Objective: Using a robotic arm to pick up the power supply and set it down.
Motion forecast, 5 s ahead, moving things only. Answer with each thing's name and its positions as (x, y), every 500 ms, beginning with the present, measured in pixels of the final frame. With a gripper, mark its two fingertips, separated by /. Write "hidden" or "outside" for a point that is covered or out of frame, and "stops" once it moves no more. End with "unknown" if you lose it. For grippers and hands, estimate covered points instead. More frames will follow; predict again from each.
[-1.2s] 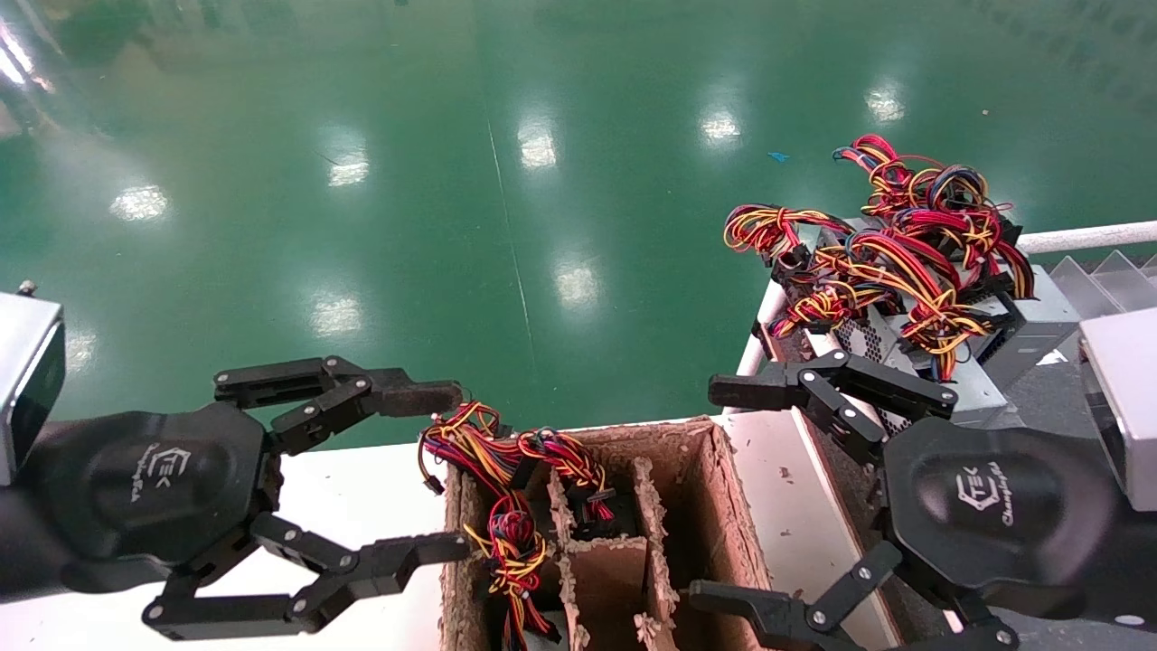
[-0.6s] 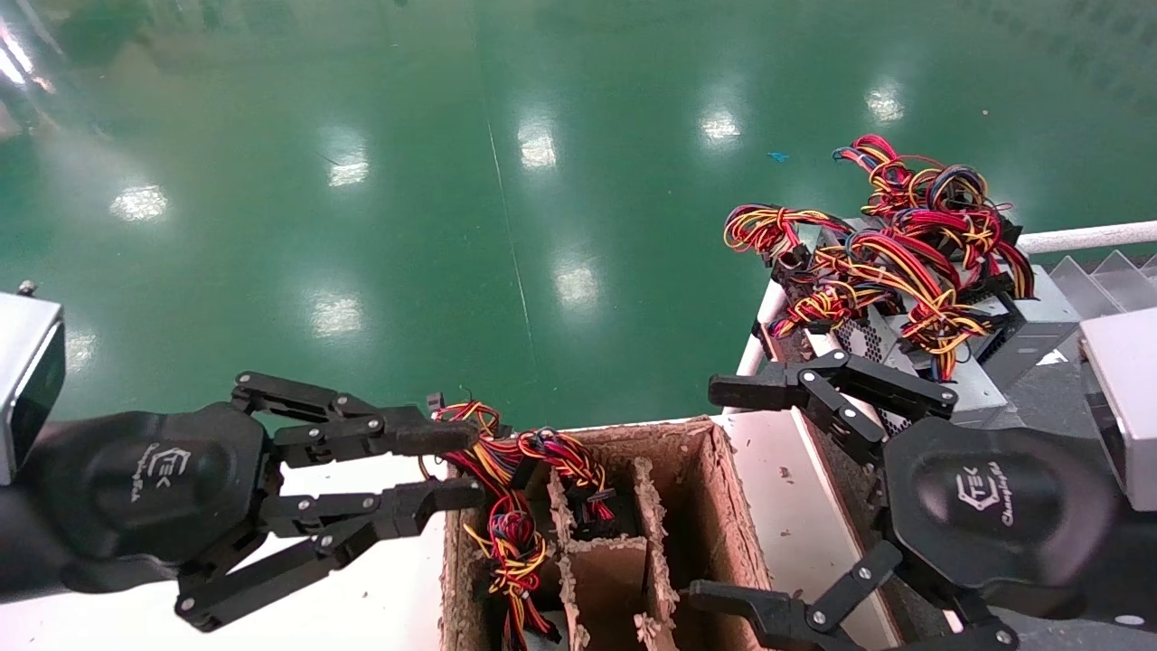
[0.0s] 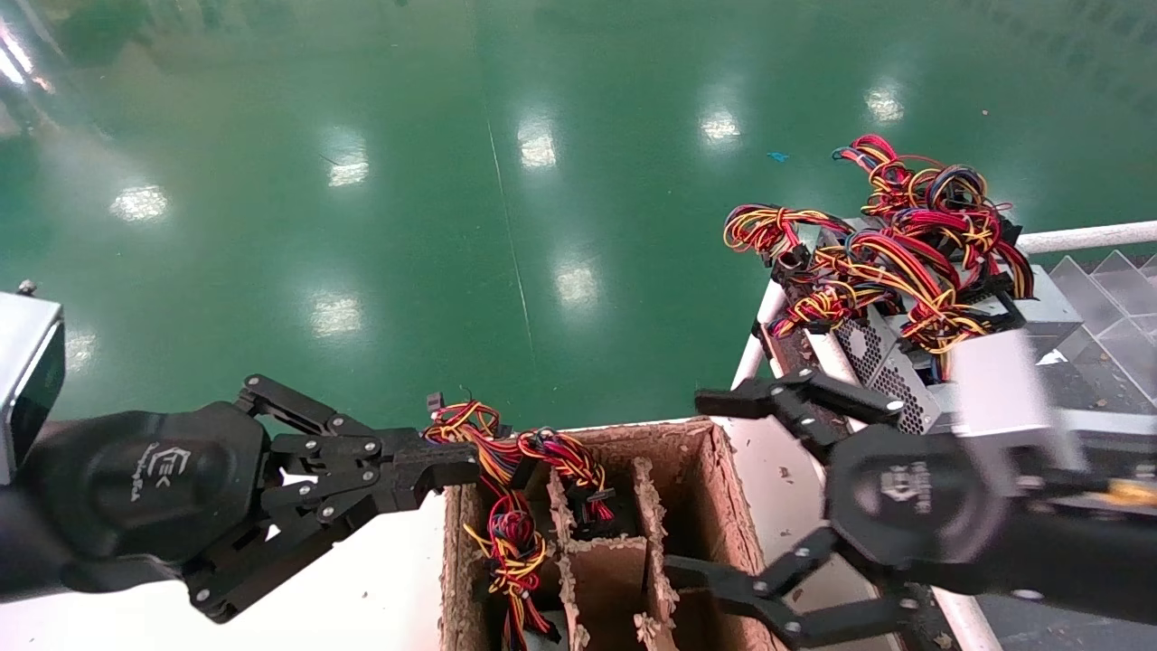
grey power supply with colored cables: (524, 611) (524, 611) (524, 611) (524, 611) (523, 608) (545, 522) (756, 317) (1059, 83) hidden (1079, 461) (1050, 403)
robot's left gripper: (480, 473)/(480, 459) (479, 479)/(479, 453) (472, 515)/(472, 423) (451, 561)/(454, 391) (439, 579)/(445, 381) stops
robot's right gripper: (659, 570)/(680, 442) (566, 585)/(595, 486) (509, 616)/(537, 531) (496, 595)/(515, 546) (488, 573)/(498, 548) (530, 428)/(540, 405) (798, 20)/outside outside outside outside (1149, 265)/outside

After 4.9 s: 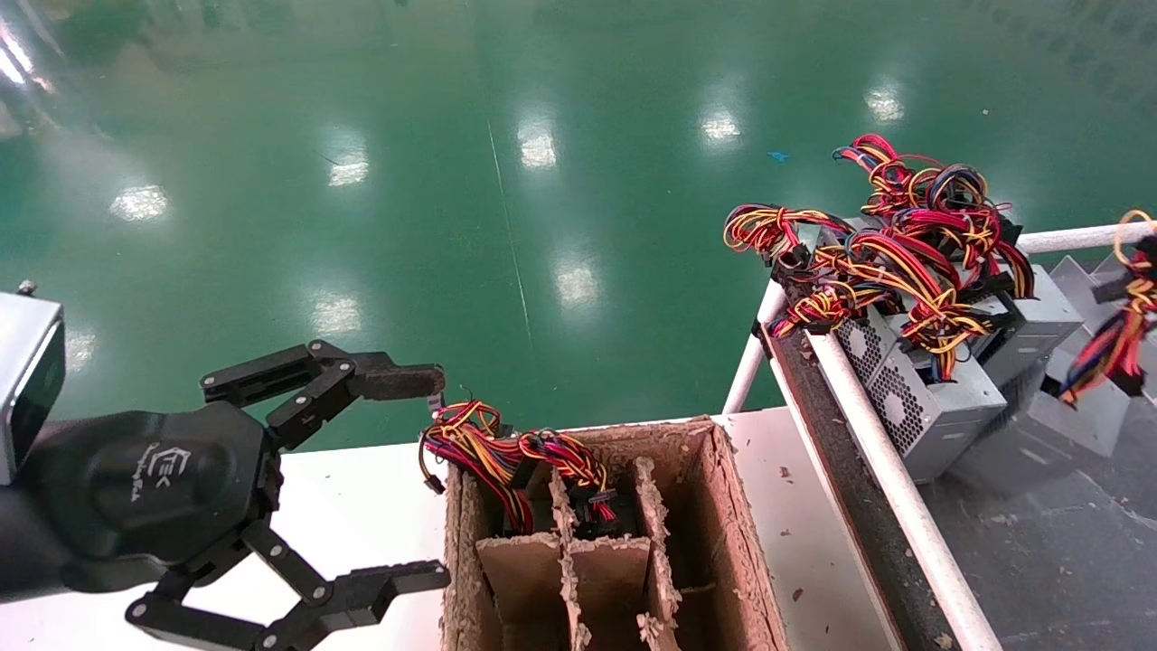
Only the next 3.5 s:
grey power supply with colored cables: (1056, 409) (1025, 380) (1011, 375) (996, 371) stops
robot's right gripper: outside (1099, 246)/(1116, 234) (1071, 237)/(1092, 221) (1024, 233)/(1062, 195) (916, 301)/(957, 234) (825, 382)/(856, 290) (745, 490)/(763, 365) (694, 603)/(703, 435)

